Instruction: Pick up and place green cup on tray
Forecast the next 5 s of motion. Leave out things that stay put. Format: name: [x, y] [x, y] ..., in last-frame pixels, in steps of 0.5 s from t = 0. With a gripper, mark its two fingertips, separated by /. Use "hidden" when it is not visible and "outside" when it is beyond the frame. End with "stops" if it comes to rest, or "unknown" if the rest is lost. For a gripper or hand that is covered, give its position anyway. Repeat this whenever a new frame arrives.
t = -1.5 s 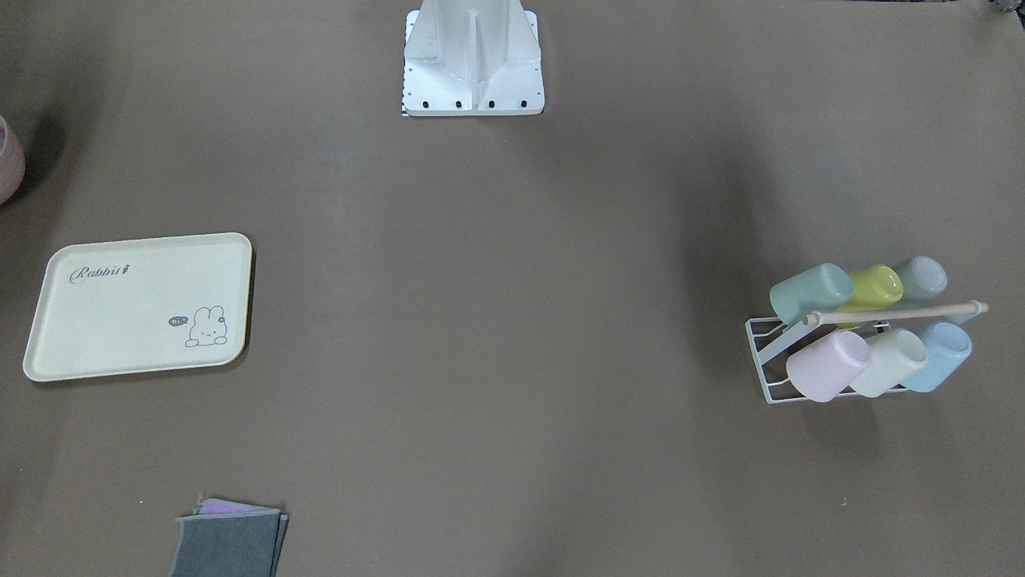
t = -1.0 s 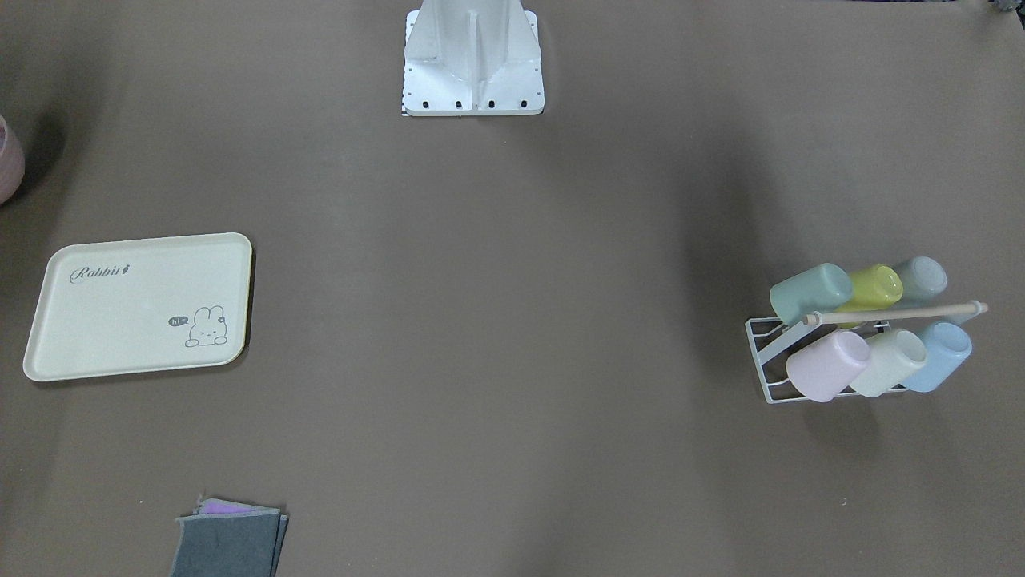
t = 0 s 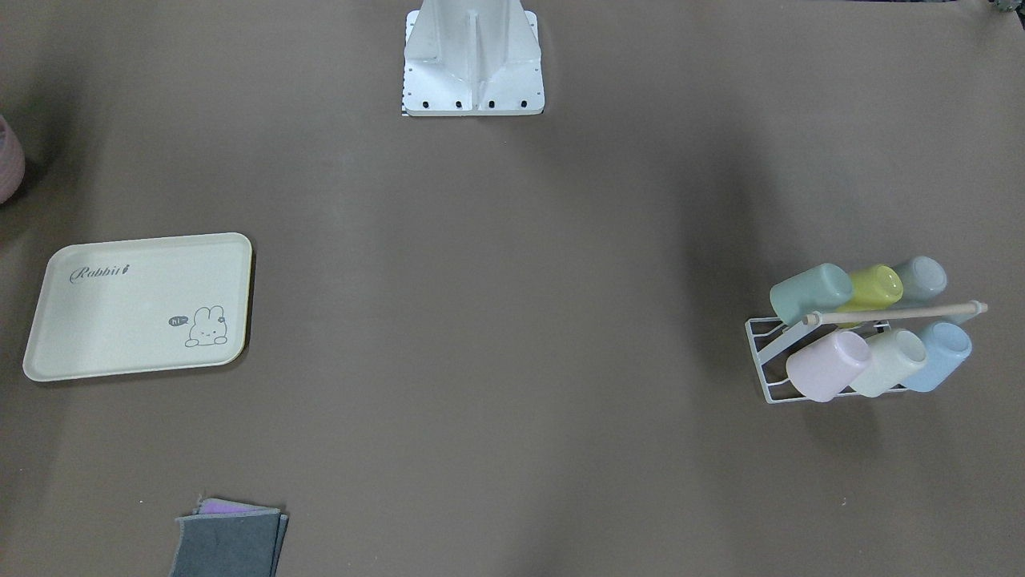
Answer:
robot's left gripper: outside outside outside outside outside outside outside [984, 211]/[909, 180] [904, 211]/[846, 171] [839, 214]/[811, 180] [795, 213]/[797, 185]
robot's right gripper: outside outside [21, 273]/outside [43, 285]/outside [45, 289]/outside [52, 293]/[7, 295] [60, 296]/[23, 297] [56, 296]/[31, 297] [51, 294]/[33, 295] stops

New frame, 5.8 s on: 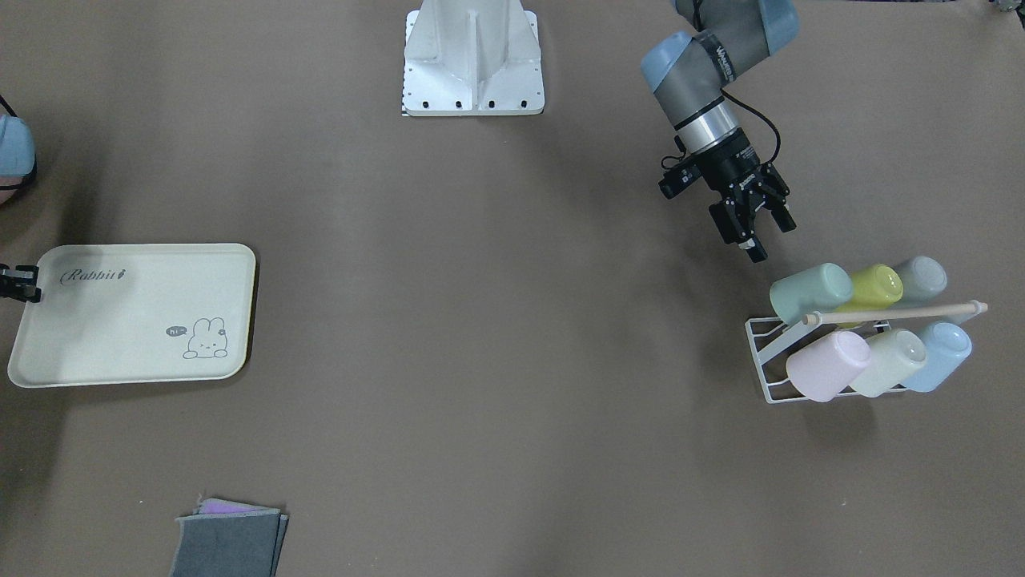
cream rabbit tray: [133, 314] [136, 304] [139, 295] [181, 289] [265, 284] [361, 273] [456, 262] [505, 268] [523, 271] stops
green cup: [810, 293] [810, 293] [810, 293] [810, 293] [811, 293] [813, 293] [815, 293] [814, 293] [818, 290] [825, 283] [831, 277]
robot's left gripper: [764, 259]/[790, 232] [771, 278]/[801, 250] [779, 283]/[813, 254] [779, 288]/[817, 258] [780, 292]/[817, 262] [798, 302]/[834, 271] [798, 308]/[835, 276] [795, 315]/[833, 283] [803, 318]/[838, 289] [810, 316]/[838, 293] [823, 297]/[855, 274]
robot's right gripper: [34, 294]/[31, 294] [31, 282]/[28, 282] [29, 269]/[27, 270] [53, 262]/[50, 263] [160, 264]/[158, 265] [283, 255]/[280, 256] [366, 242]/[363, 243] [409, 247]/[406, 247] [432, 241]/[429, 241] [428, 239]/[425, 239] [427, 248]/[390, 251]

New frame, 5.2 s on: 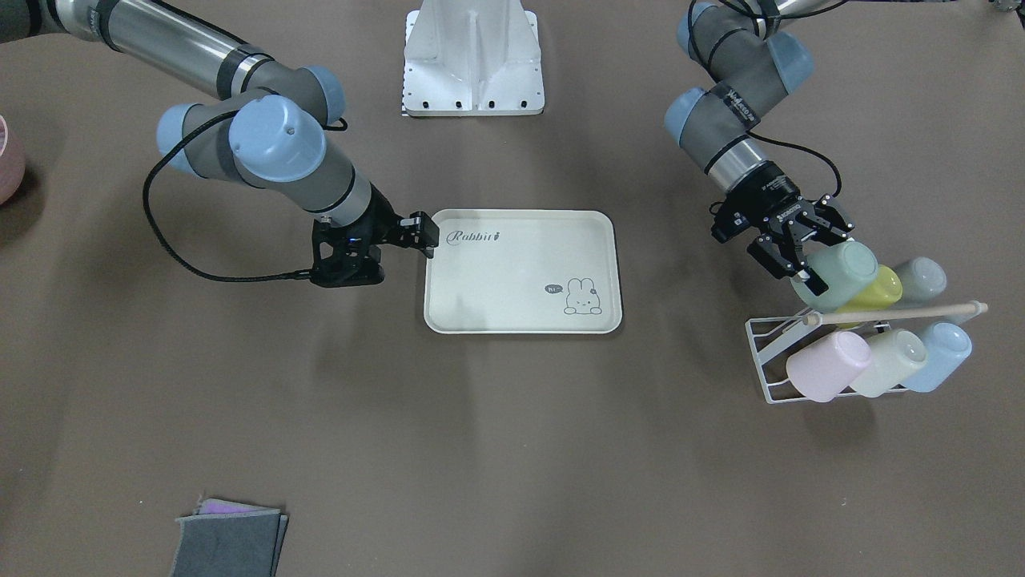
green cup: [834, 274] [844, 247] [853, 220] [753, 251] [666, 266] [597, 268] [541, 269] [533, 269] [525, 268] [518, 267] [515, 266]
robot's left gripper: [829, 288]/[862, 265] [843, 259]/[876, 239] [842, 227]/[870, 218] [741, 267]/[749, 272] [640, 301]/[624, 292] [573, 306]/[549, 282] [535, 288]/[511, 256] [526, 279]/[504, 243] [524, 283]/[502, 248] stops
robot's right gripper: [414, 257]/[364, 263] [322, 266]/[266, 279] [186, 280]/[124, 299] [34, 288]/outside outside outside outside outside outside stops

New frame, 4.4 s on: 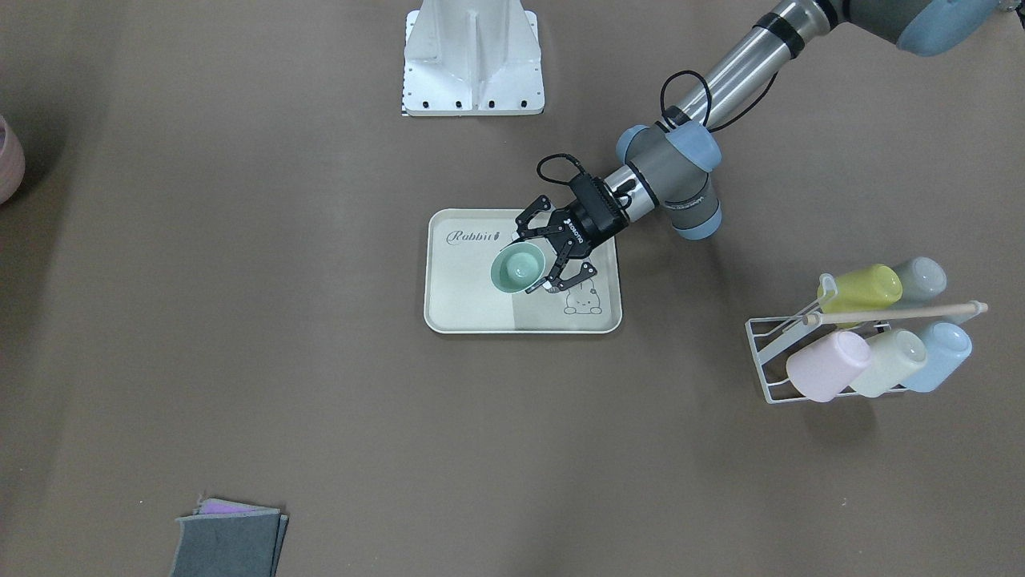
robot's left gripper: [523, 289]/[502, 255] [519, 289]/[499, 256] [525, 291]/[499, 247] [534, 271]/[507, 224] [545, 274]/[508, 224] [706, 385]/[632, 350] [951, 402]/[857, 389] outside outside outside outside

